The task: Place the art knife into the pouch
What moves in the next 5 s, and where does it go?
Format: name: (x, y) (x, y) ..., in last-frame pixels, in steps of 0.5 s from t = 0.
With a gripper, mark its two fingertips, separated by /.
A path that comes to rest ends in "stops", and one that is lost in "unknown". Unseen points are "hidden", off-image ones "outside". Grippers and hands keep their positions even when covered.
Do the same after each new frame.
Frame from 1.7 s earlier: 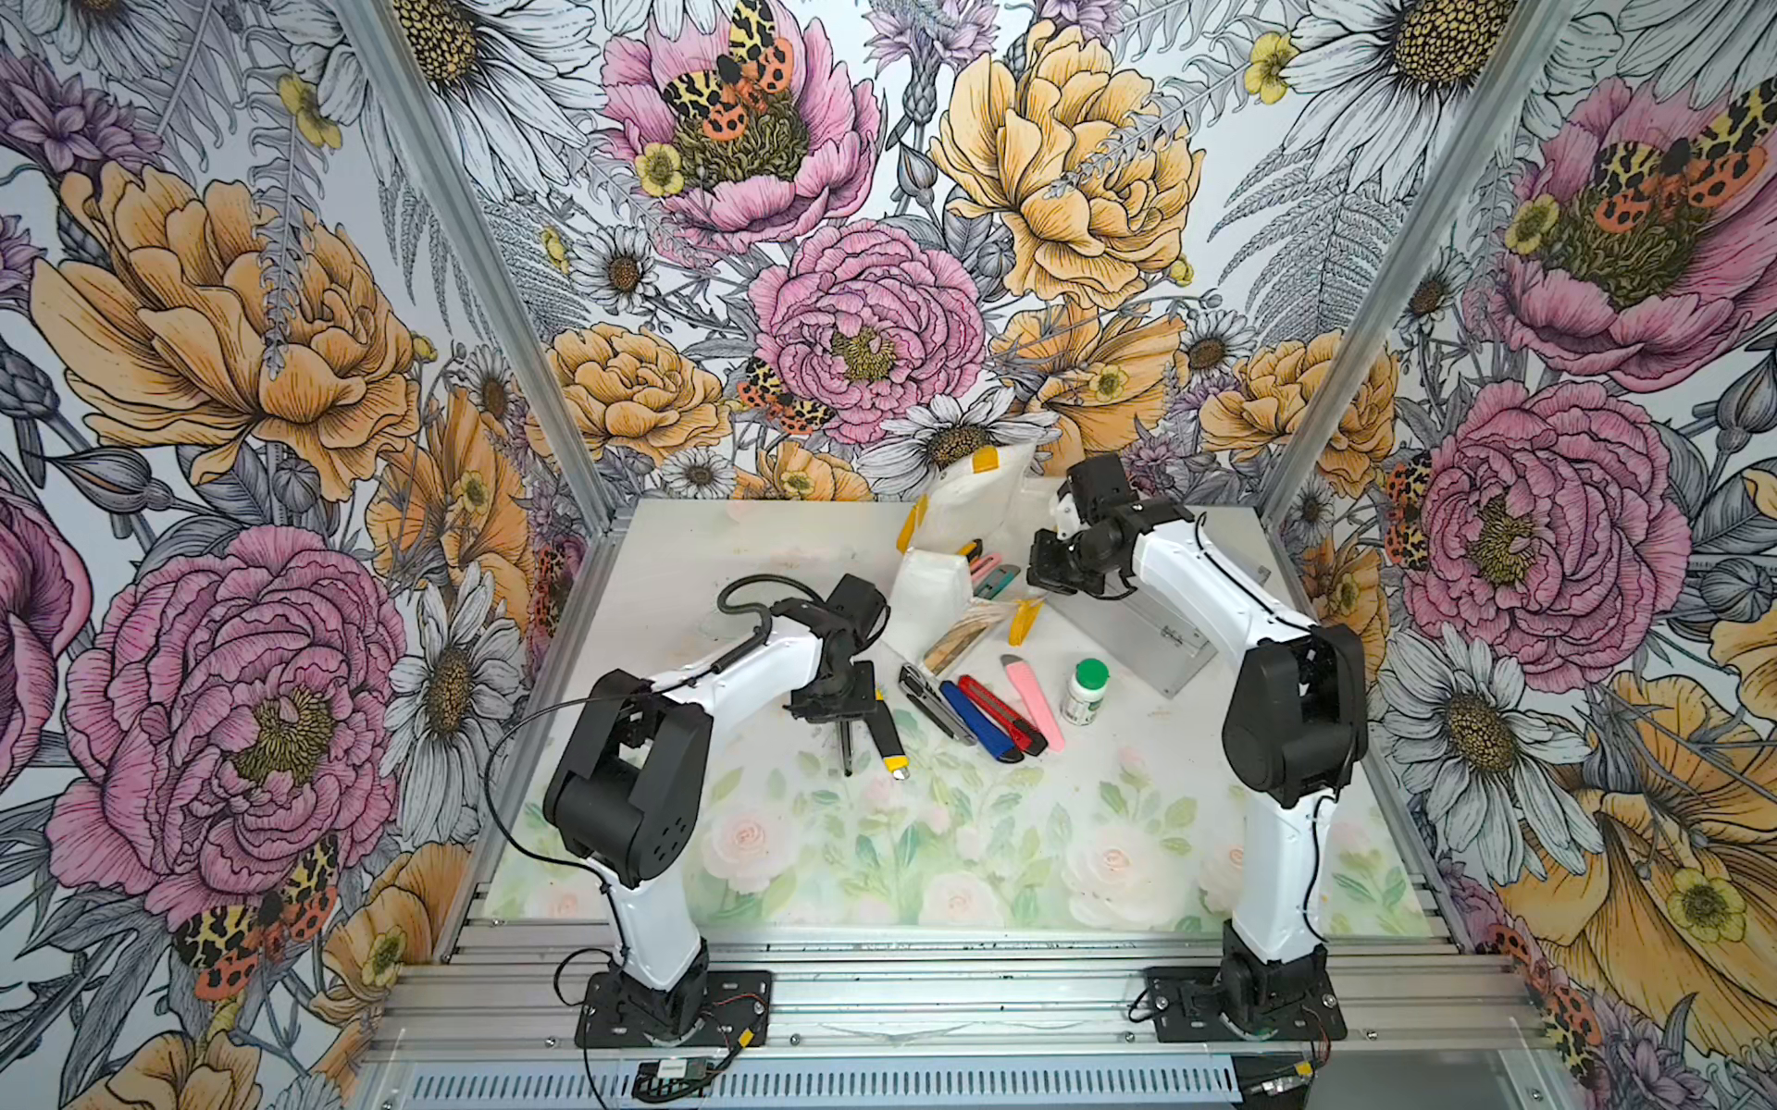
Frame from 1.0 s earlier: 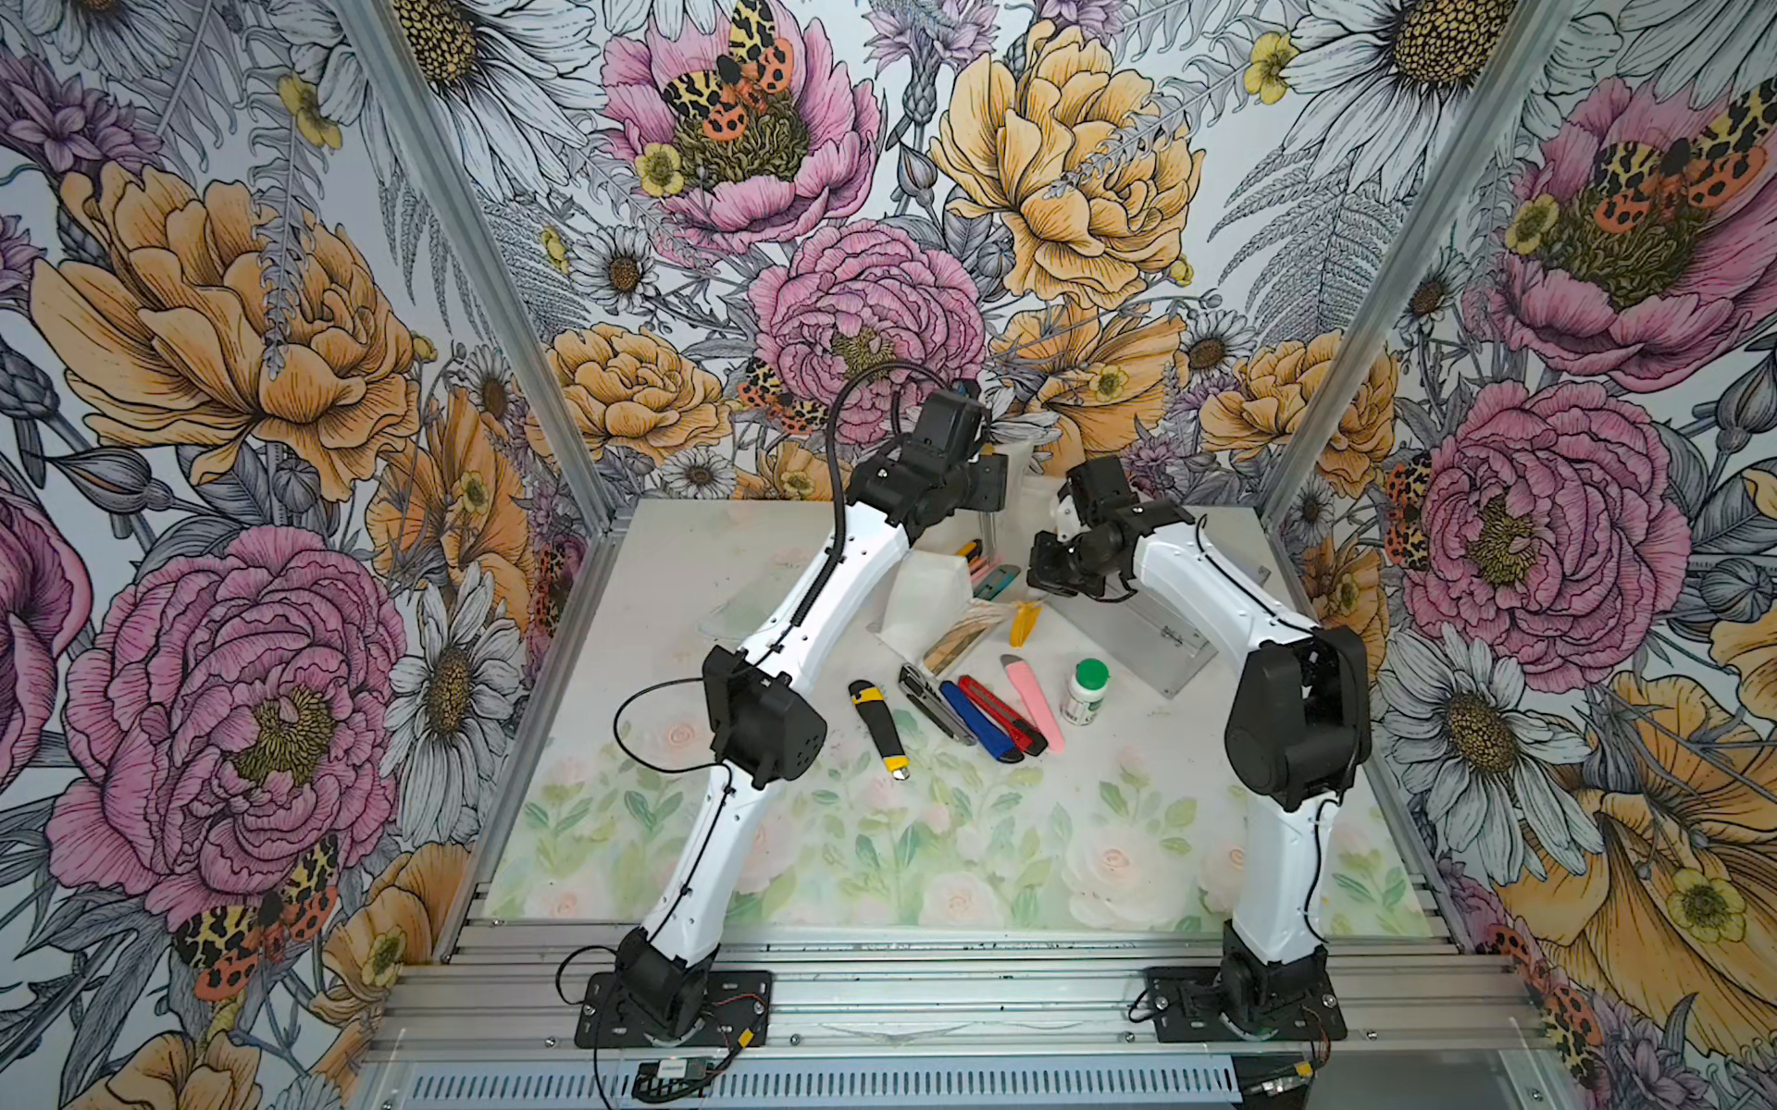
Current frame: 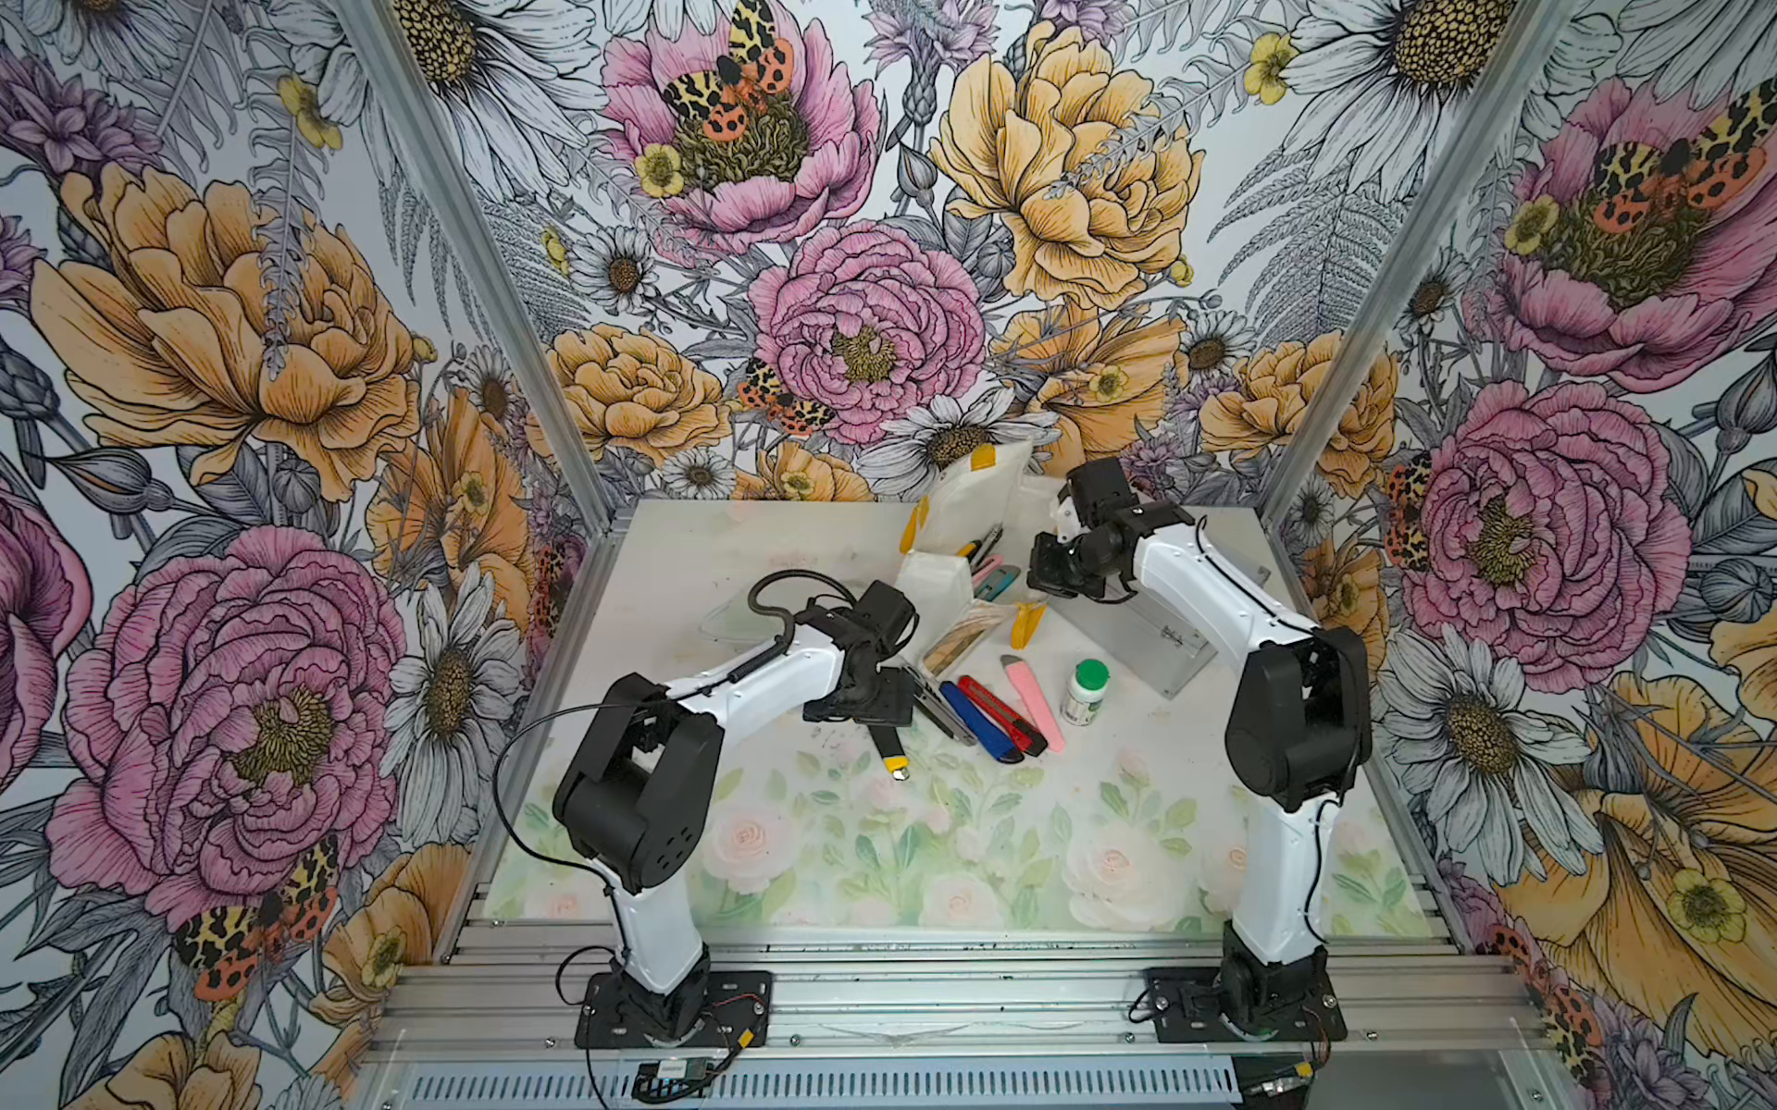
black and yellow art knife: (880, 727) (875, 685) (869, 644) (966, 461) (1000, 577) stops
grey and black art knife: (936, 705) (936, 705) (936, 705) (936, 705) (936, 705) (936, 705) (936, 705) (919, 707) (900, 707) (891, 688) (888, 486)
left gripper: (858, 721)/(900, 721) (858, 681)/(891, 681) (858, 641)/(883, 641) (958, 475)/(980, 477) (980, 516)/(1016, 519) (924, 637)/(956, 637) (914, 701)/(947, 697) (906, 713)/(934, 711) (889, 712)/(914, 713) (879, 695)/(904, 697) (877, 511)/(899, 511)

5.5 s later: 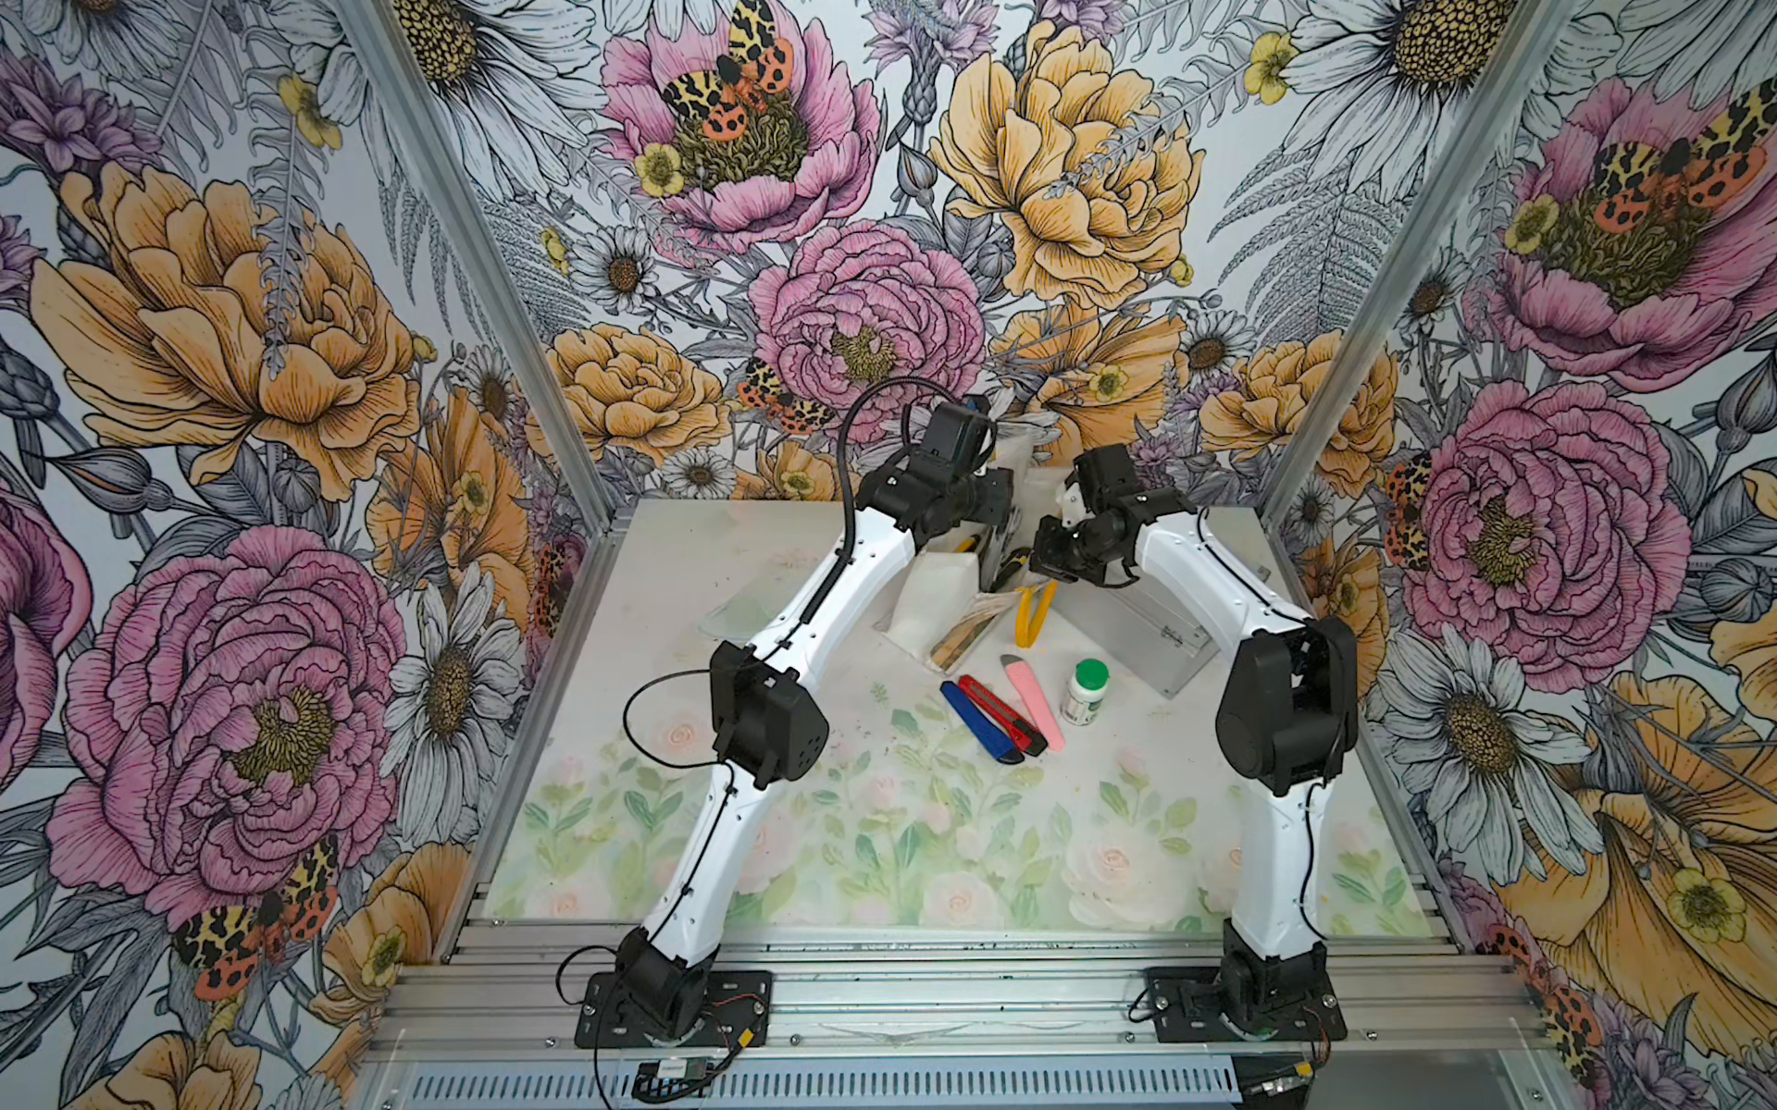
blue art knife: (980, 721) (980, 721) (980, 721) (980, 721) (980, 721) hidden hidden hidden (947, 719) (926, 717) (925, 651)
left gripper: (983, 522)/(1005, 522) (974, 548)/(1005, 551) (989, 705)/(1022, 705) (977, 729)/(1015, 727) (977, 744)/(1011, 741) (975, 749)/(1009, 750) (955, 751)/(984, 756) (936, 749)/(965, 757) (936, 749)/(968, 755) (913, 742)/(943, 746) (909, 694)/(935, 695)

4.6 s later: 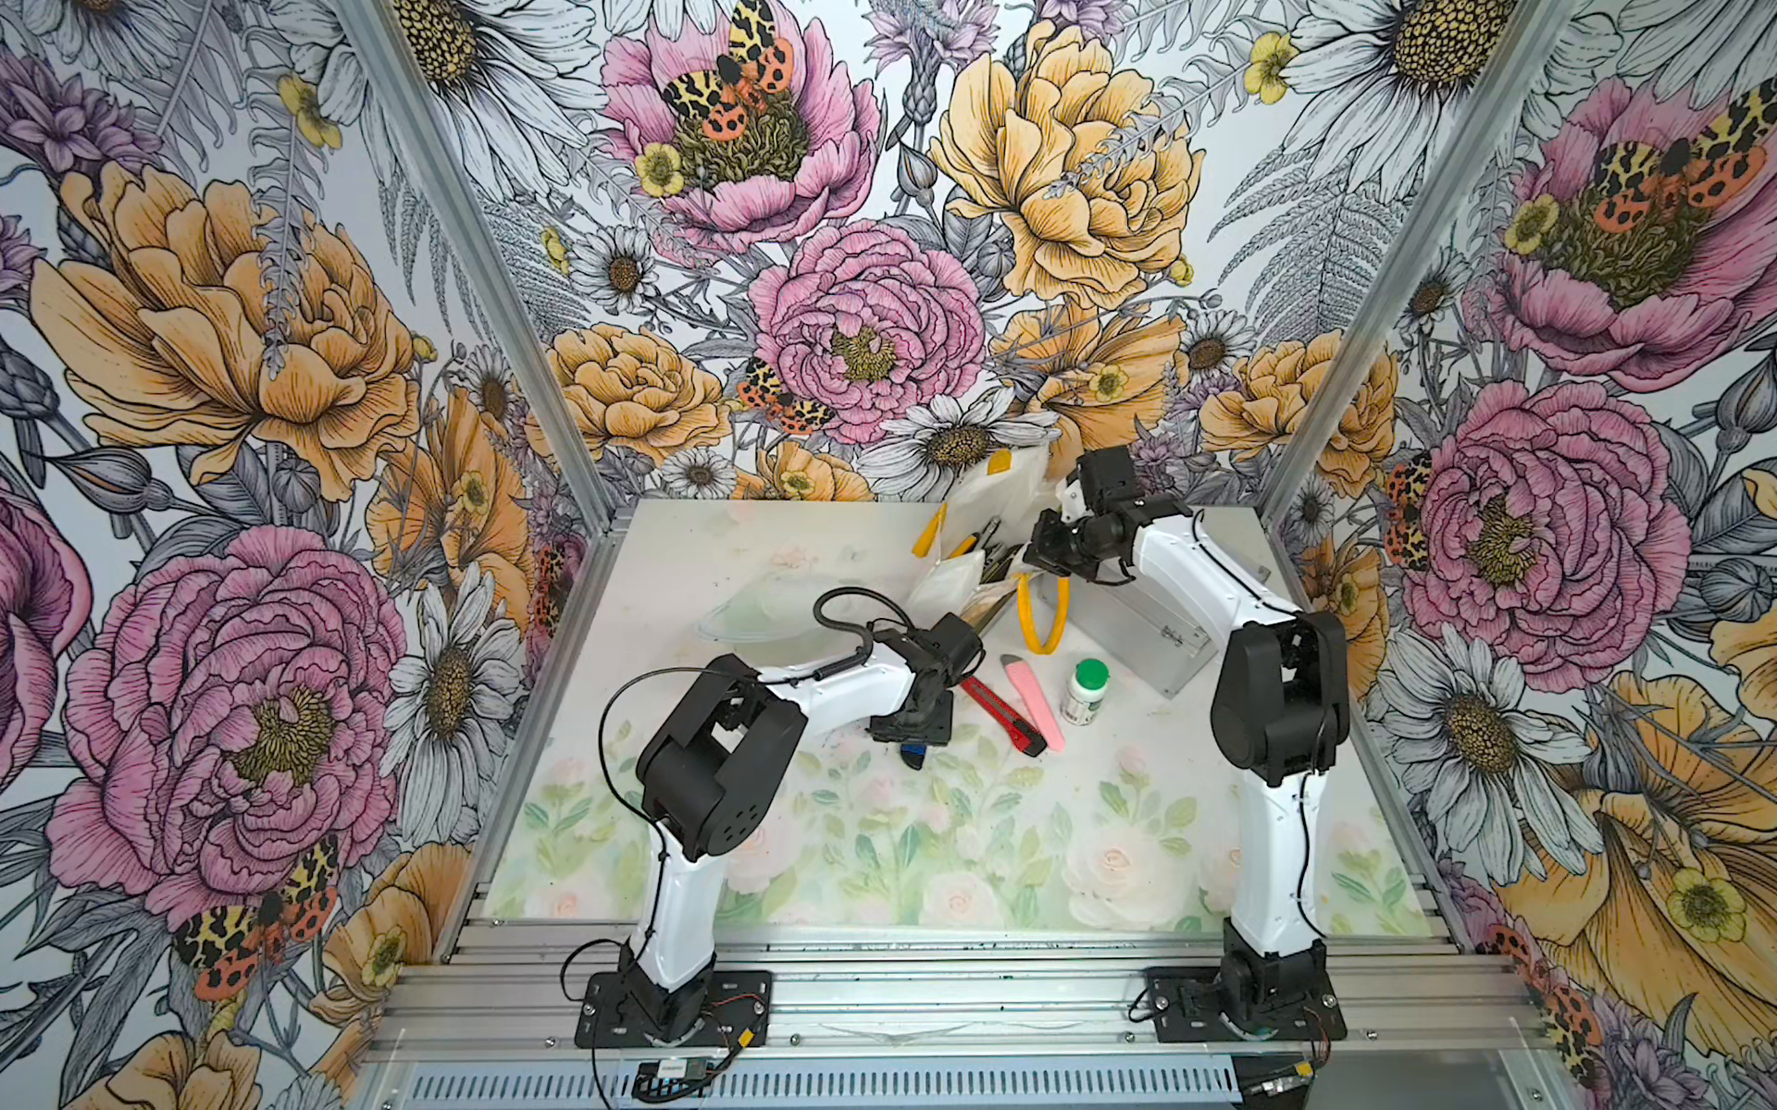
white pouch with yellow handles: (977, 555) (977, 555) (975, 555) (973, 557) (972, 558) (971, 558) (969, 558) (936, 580) (873, 616) (866, 627) (863, 627)
slim dark grey art knife: (986, 541) (986, 541) (986, 541) hidden hidden (985, 541) (982, 541) (943, 563) (878, 604) (866, 613) (863, 613)
black and yellow art knife: (1005, 561) (1005, 561) (1003, 564) (1001, 570) (1000, 572) (999, 572) (996, 572) (954, 586) (884, 619) (875, 633) (872, 633)
grey and black art knife: (994, 558) (994, 558) (994, 560) (992, 562) (991, 563) (991, 563) (988, 563) (949, 578) (884, 610) (875, 622) (872, 622)
blue art knife: (916, 716) (928, 628) (973, 485) (993, 511) (993, 560) (991, 572) hidden hidden hidden hidden hidden
left gripper: (902, 738)/(930, 741) (912, 678)/(937, 678) (953, 552)/(976, 554) (986, 525)/(1015, 528) (975, 532)/(1005, 535) (950, 531)/(973, 533) (936, 548)/(952, 548) (880, 584)/(894, 584) (815, 633)/(830, 632) (797, 674)/(814, 672) (797, 616)/(825, 613)
right gripper: (1027, 552)/(1033, 563) (1027, 552)/(1033, 563) (1027, 552)/(1033, 563) (1027, 556)/(1033, 567) (1027, 558)/(1033, 569) (1027, 558)/(1032, 569) (1024, 557)/(1029, 568) (981, 561)/(987, 572) (908, 580)/(914, 591) (897, 591)/(902, 602) (930, 544)/(941, 566)

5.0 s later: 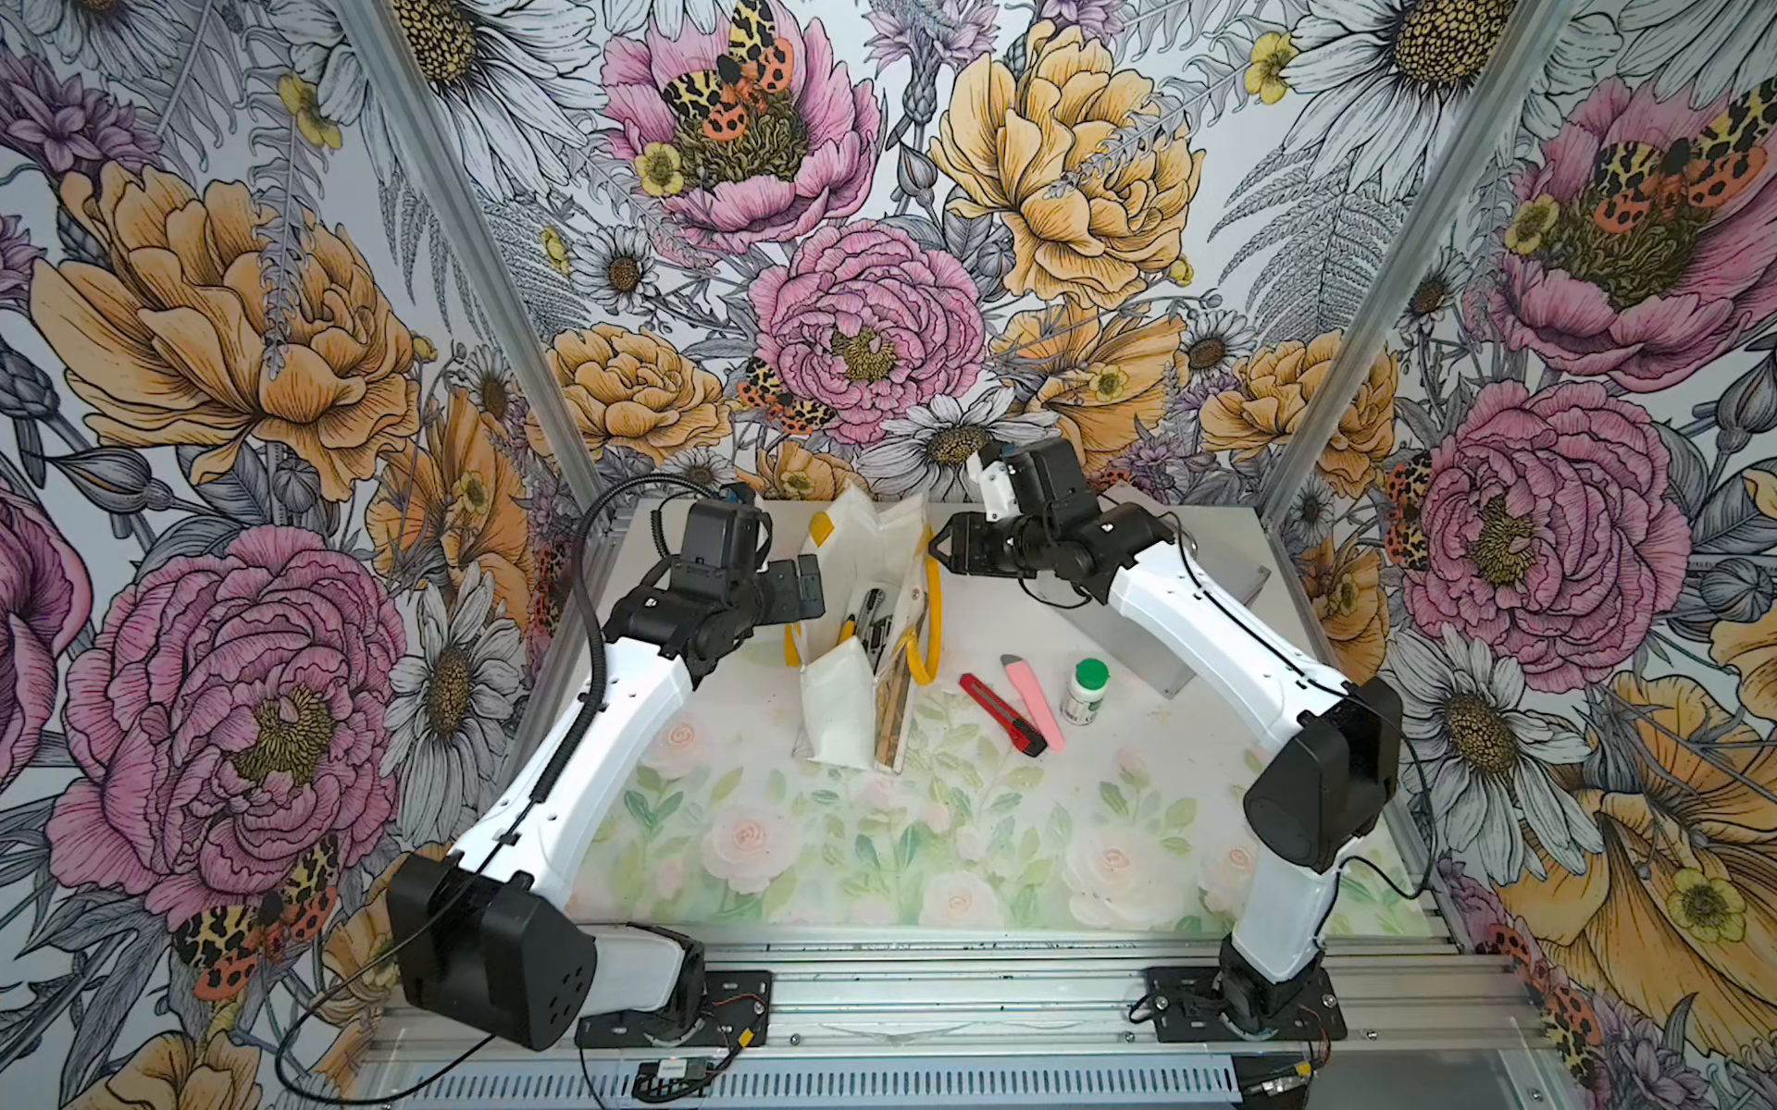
red and black art knife: (1002, 713) (1002, 713) (1002, 713) (1002, 713) (1002, 713) (1002, 713) (997, 674) (980, 508) (901, 531) (882, 554) (874, 587)
left gripper: (797, 616)/(825, 613) (788, 624)/(819, 622) (810, 624)/(831, 624) (819, 624)/(833, 624) stops
right gripper: (930, 544)/(941, 566) (994, 669)/(1011, 691) (1003, 723)/(1027, 747) (996, 729)/(1024, 726) (995, 726)/(1021, 718) (994, 724)/(1019, 713) (989, 688)/(1013, 680) (975, 549)/(997, 544) (896, 568)/(918, 565) (876, 572)/(900, 574) (868, 574)/(896, 583)

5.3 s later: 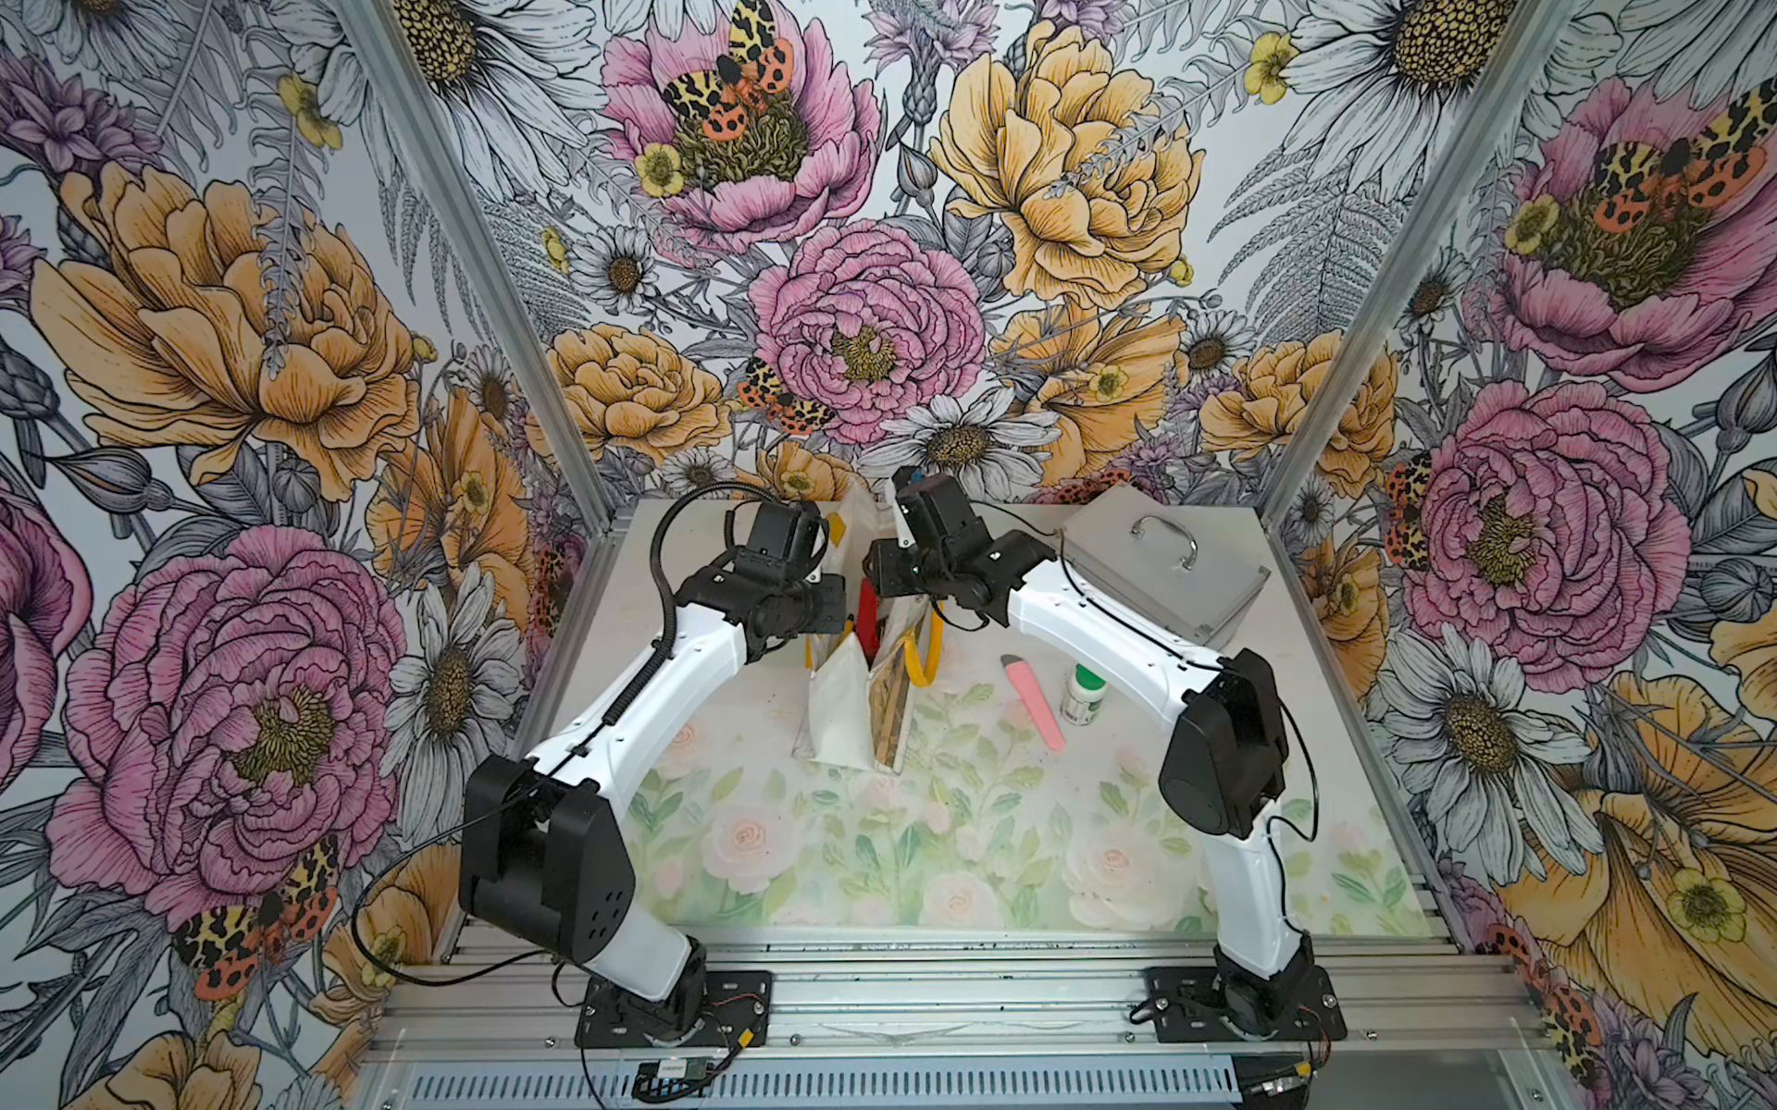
pink art knife: (1033, 702) (1033, 702) (1033, 702) (1033, 702) (1033, 702) (1028, 703) (1024, 704) (1020, 702) (982, 693) (958, 688) (958, 689)
right gripper: (863, 574)/(894, 588) (857, 565)/(887, 584) (875, 541)/(897, 569) (980, 558)/(1011, 580) (980, 658)/(1016, 663) (992, 672)/(1023, 675) (1003, 685)/(1030, 686) (1006, 688)/(1031, 688) (1002, 647)/(1027, 650) (996, 625)/(1023, 630) (969, 650)/(1000, 664)

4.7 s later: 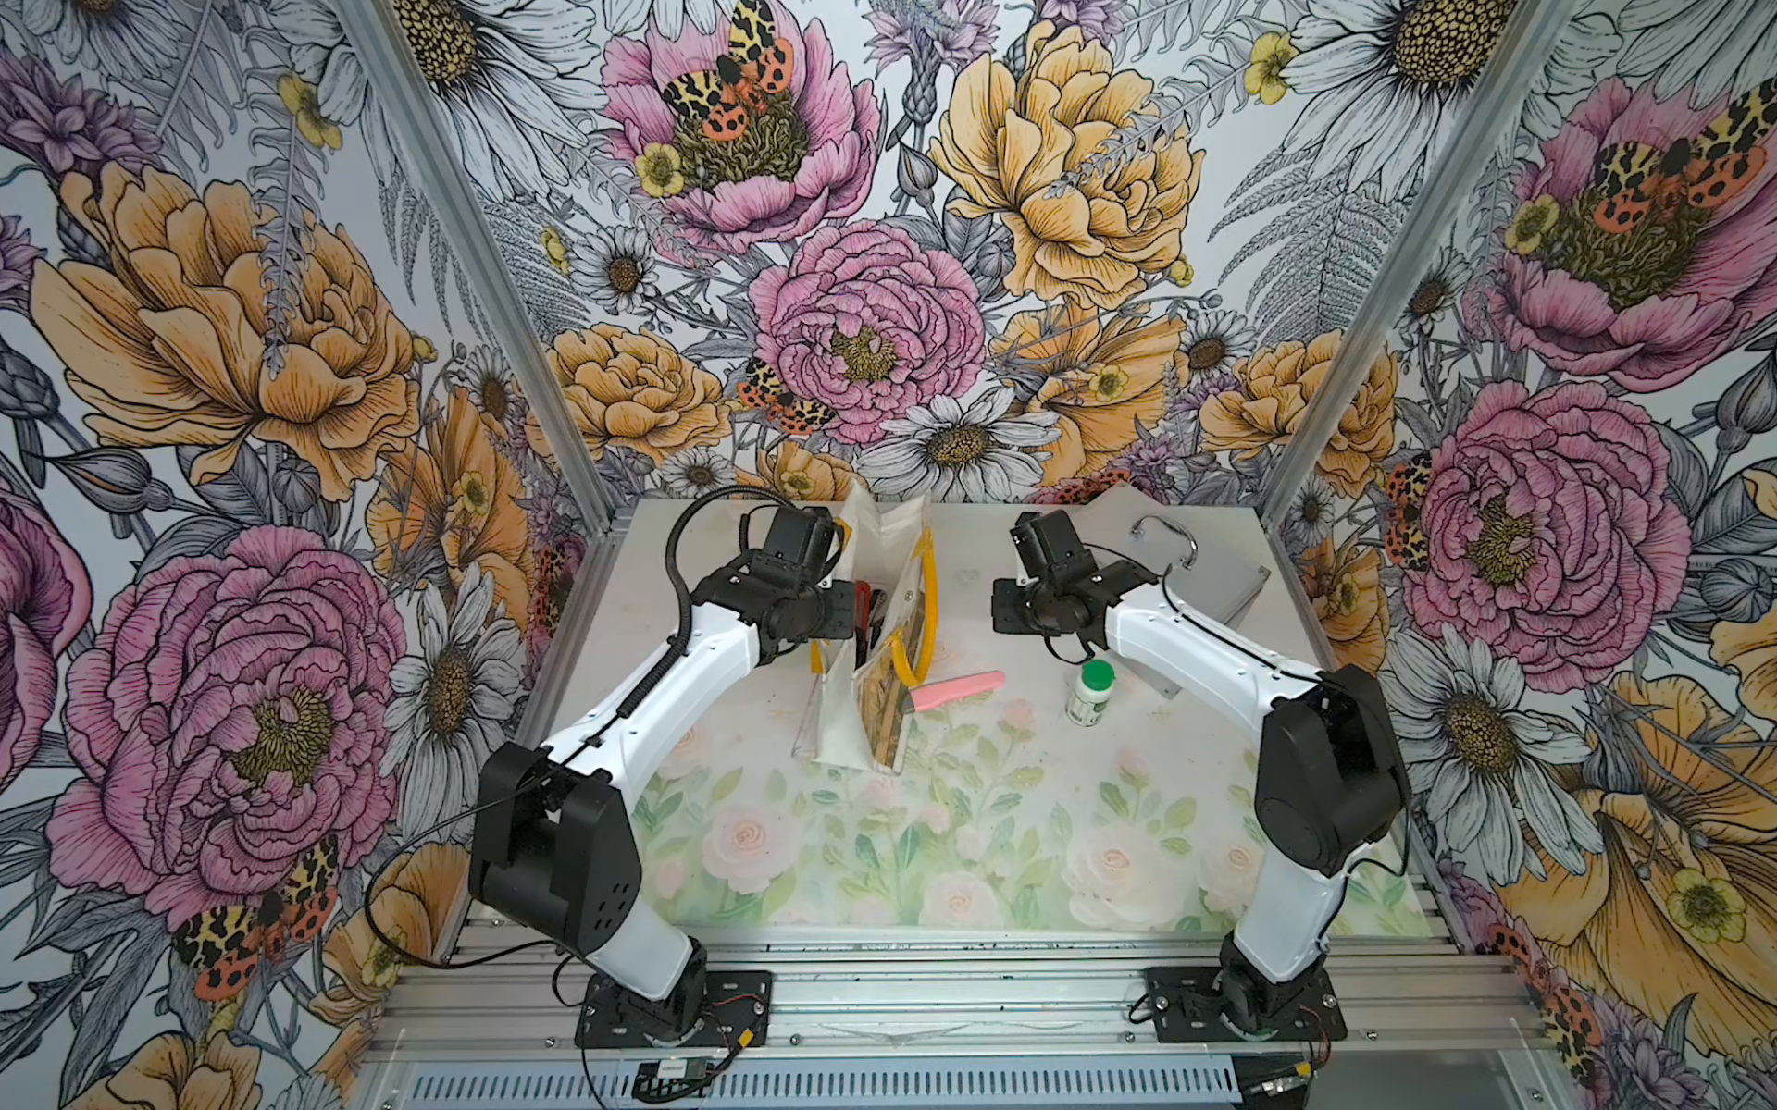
pink art knife: (958, 688) (958, 690) (958, 689) (952, 673) (955, 668) (961, 667) (966, 666) (978, 624) (972, 597) (943, 554) (922, 516)
right gripper: (994, 627)/(1022, 633) (952, 665)/(986, 684) (932, 674)/(970, 703) (931, 663)/(964, 683) (937, 668)/(969, 679) (945, 677)/(975, 682) (952, 685)/(980, 685) (966, 650)/(992, 650) (961, 624)/(986, 624) (933, 582)/(956, 585) (914, 552)/(936, 555)

